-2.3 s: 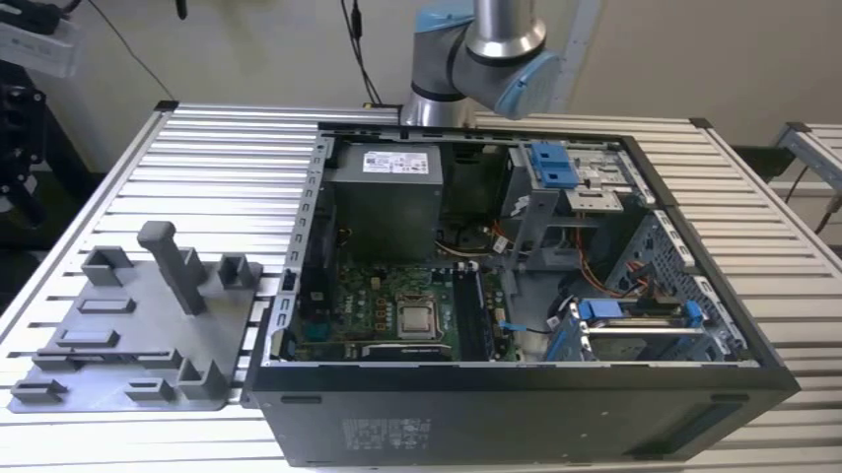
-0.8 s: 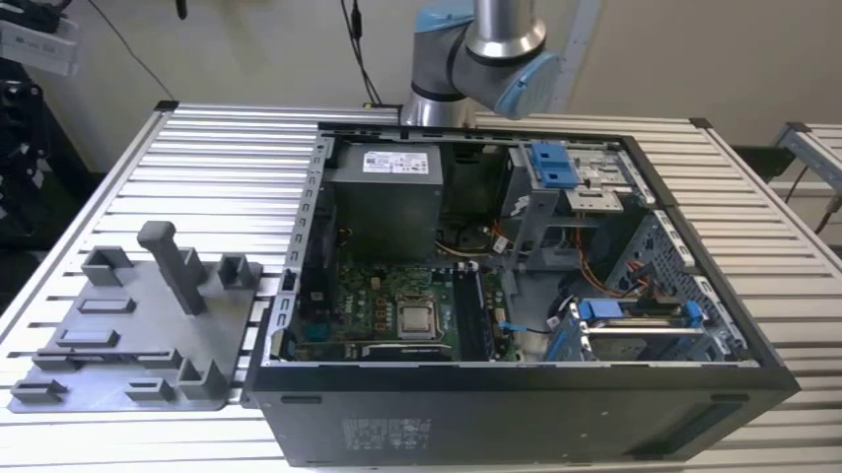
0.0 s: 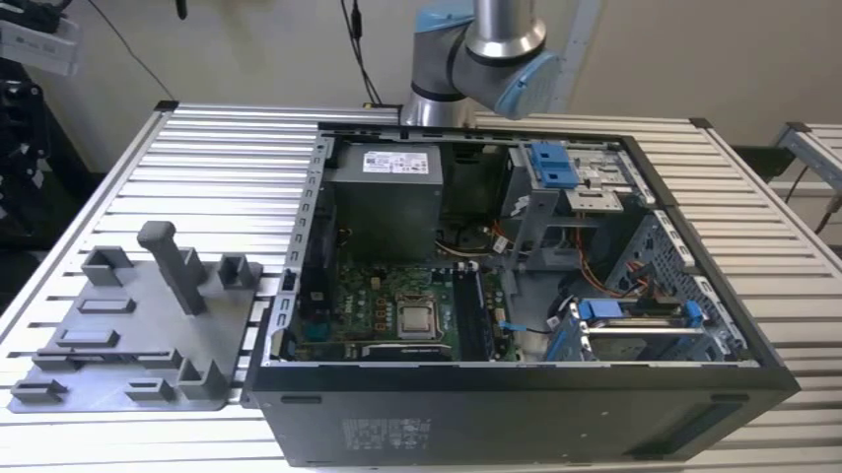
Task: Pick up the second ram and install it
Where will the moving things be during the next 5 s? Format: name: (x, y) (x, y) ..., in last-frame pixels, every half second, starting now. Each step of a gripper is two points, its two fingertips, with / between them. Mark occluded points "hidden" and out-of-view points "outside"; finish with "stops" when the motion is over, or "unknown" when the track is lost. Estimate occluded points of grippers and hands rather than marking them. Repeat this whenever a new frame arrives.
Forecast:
gripper: (38, 224)/(21, 242) (39, 224)/(21, 242) (41, 226)/(24, 243) (43, 223)/(28, 241) (42, 222)/(28, 240) (35, 226)/(21, 244) (35, 227)/(21, 245) (40, 235)/(26, 253) (45, 244)/(31, 262) stops

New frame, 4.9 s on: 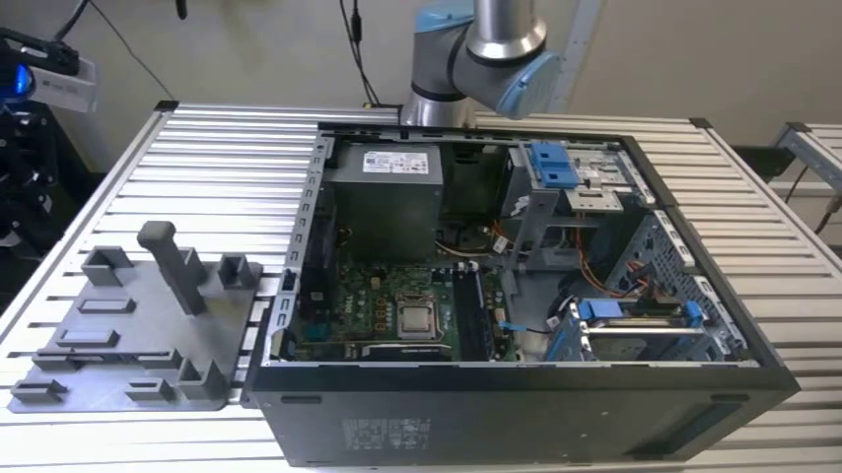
gripper: (47, 247)/(32, 265) (47, 247)/(32, 265) (48, 248)/(33, 266) (51, 251)/(36, 270) (55, 256)/(40, 274) (58, 260)/(44, 278) (62, 266)/(48, 284) (66, 271)/(52, 289) (70, 276)/(56, 294) stops

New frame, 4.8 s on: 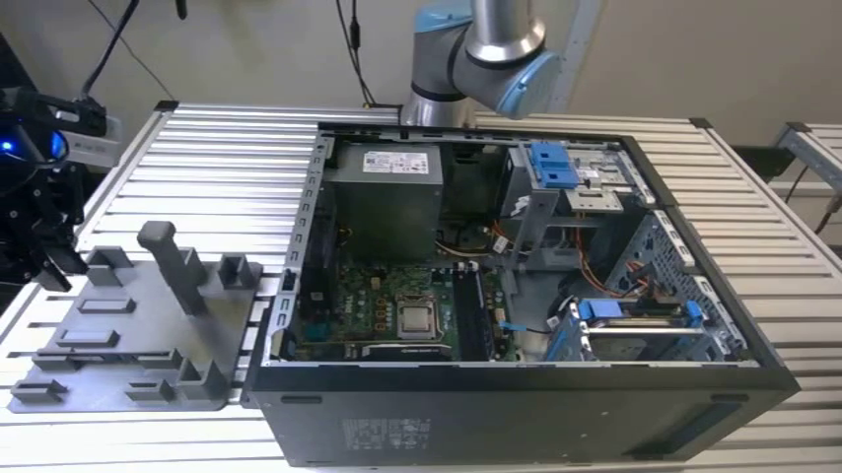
gripper: (73, 280)/(60, 298) (74, 281)/(61, 298) (72, 284)/(59, 302) (72, 289)/(58, 307) (73, 296)/(60, 314) (77, 304)/(64, 322) (80, 311)/(68, 329) (82, 315)/(71, 333) (83, 318)/(72, 337) (84, 322)/(73, 340) (83, 326)/(72, 344)

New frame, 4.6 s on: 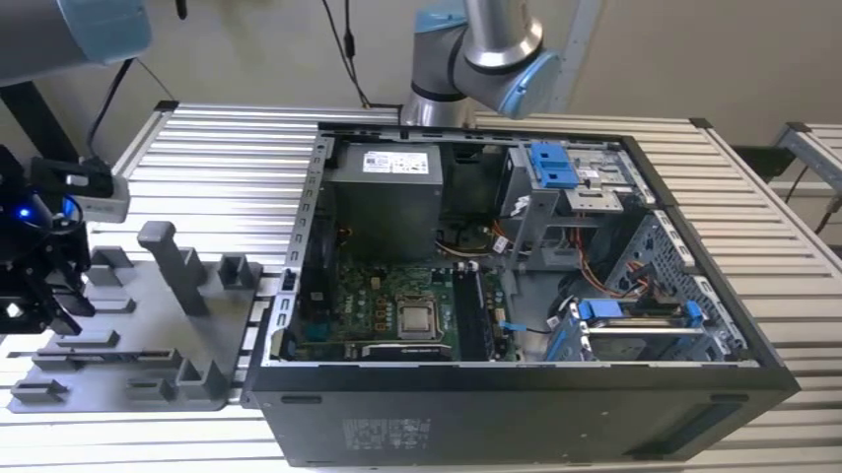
gripper: (83, 323)/(72, 341) (84, 326)/(73, 345) (87, 330)/(76, 349) (90, 334)/(80, 352) (91, 337)/(82, 355) (92, 339)/(82, 357) (94, 343)/(85, 361) (95, 348)/(86, 366) (97, 353)/(88, 371) (99, 356)/(91, 374) (102, 358)/(94, 376)

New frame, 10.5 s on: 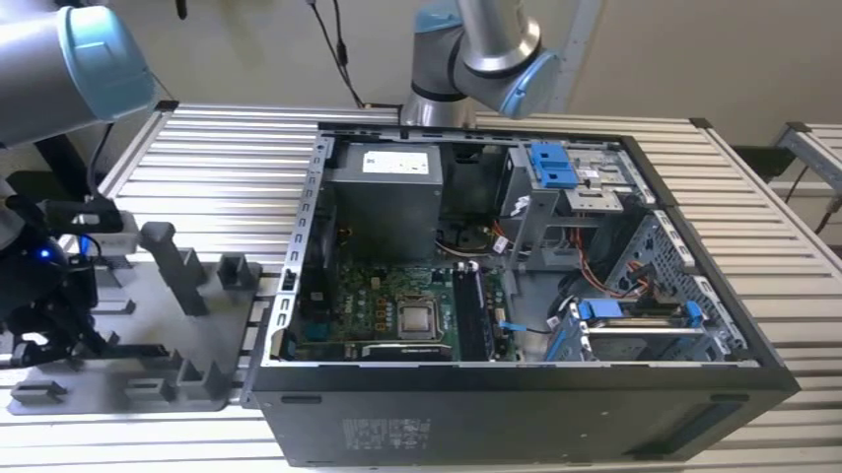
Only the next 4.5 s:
RAM stick: (100, 352) (98, 349) (96, 346) (94, 343) (93, 340) (92, 335) (90, 331) (89, 327) stops
gripper: (95, 359)/(93, 363) (92, 356)/(90, 360) (89, 353)/(87, 357) (86, 350)/(84, 354) (83, 347)/(81, 351) (79, 344)/(77, 347) (77, 340)/(75, 344) (77, 334)/(76, 338) (73, 330)/(71, 334) (70, 328)/(68, 332)

